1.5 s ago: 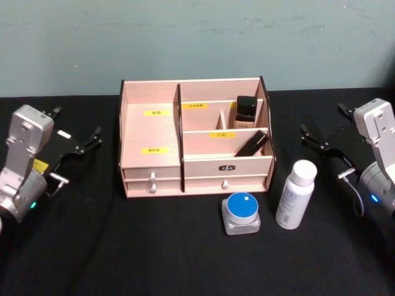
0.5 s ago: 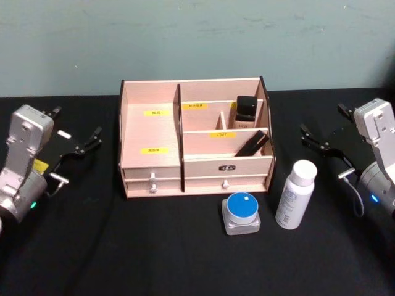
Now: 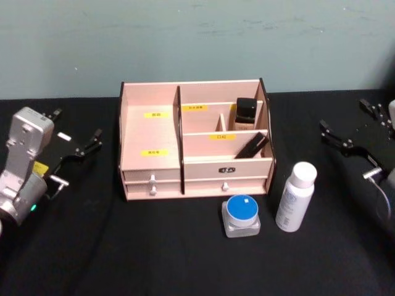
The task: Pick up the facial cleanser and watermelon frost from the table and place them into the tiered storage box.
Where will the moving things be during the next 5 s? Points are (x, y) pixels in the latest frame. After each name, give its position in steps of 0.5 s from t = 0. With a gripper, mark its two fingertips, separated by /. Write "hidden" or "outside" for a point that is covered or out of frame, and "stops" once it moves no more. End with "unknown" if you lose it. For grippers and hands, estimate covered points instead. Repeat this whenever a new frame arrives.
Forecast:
robot's right gripper: (326, 123)/(365, 102) (331, 129)/(373, 104) (333, 156)/(374, 131) (321, 187)/(358, 162) (306, 195)/(341, 171) (295, 199)/(328, 176) (283, 192)/(314, 170) (276, 192)/(307, 170) (273, 193)/(303, 172) (274, 192)/(303, 172) (279, 188)/(298, 175)

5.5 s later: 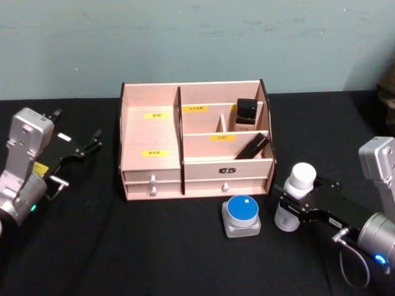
white cleanser bottle: (295, 197) (285, 157) (253, 112) (225, 95) (212, 90) (210, 89) (210, 94) (210, 102) (210, 107) (209, 111) (209, 112)
robot's right gripper: (278, 185)/(297, 172) (262, 139)/(282, 124) (230, 99)/(249, 83) (203, 85)/(221, 71) (194, 84)/(212, 70) (193, 84)/(210, 70) (193, 90)/(209, 77) (193, 98)/(209, 85) (194, 98)/(210, 85) (189, 96)/(216, 75) (195, 84)/(224, 58)

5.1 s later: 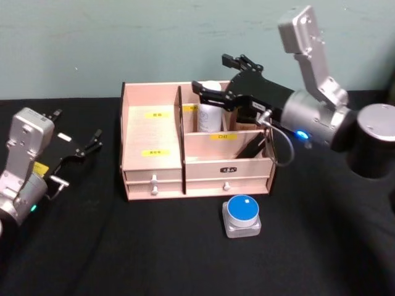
robot's right gripper: (200, 86)/(230, 60) (231, 134)/(262, 105) (237, 196)/(267, 167) (239, 208)/(269, 181) (234, 216)/(262, 191) (230, 219)/(258, 194) (227, 220)/(255, 196) stops

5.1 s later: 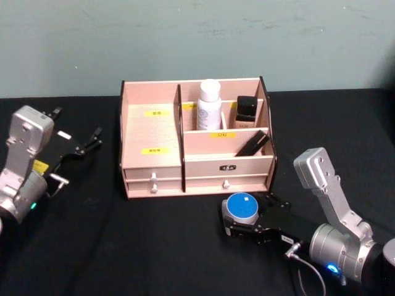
cream jar with blue lid: (241, 214) (241, 214) (239, 215) (233, 210) (209, 186) (188, 164) (172, 148) (158, 134) (156, 131) stops
robot's right gripper: (228, 221)/(256, 198) (231, 217)/(252, 200) (232, 217)/(252, 200) (228, 214)/(249, 197) (206, 190)/(226, 171) (171, 155)/(191, 134) (151, 140)/(170, 119) (151, 135)/(170, 116) (147, 130)/(167, 112) (146, 132)/(165, 114) (145, 135)/(168, 113)

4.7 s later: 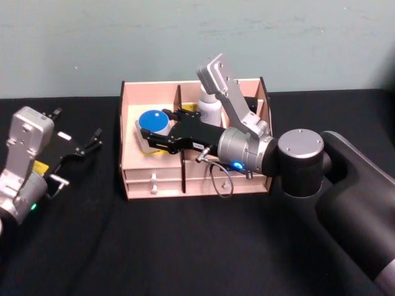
robot's right gripper: (146, 133)/(165, 115) (144, 131)/(170, 106) (150, 121)/(178, 94) (185, 116)/(216, 89) (257, 82)/(298, 60) (306, 78)/(348, 66) (303, 99)/(342, 90) (300, 105)/(339, 95) stops

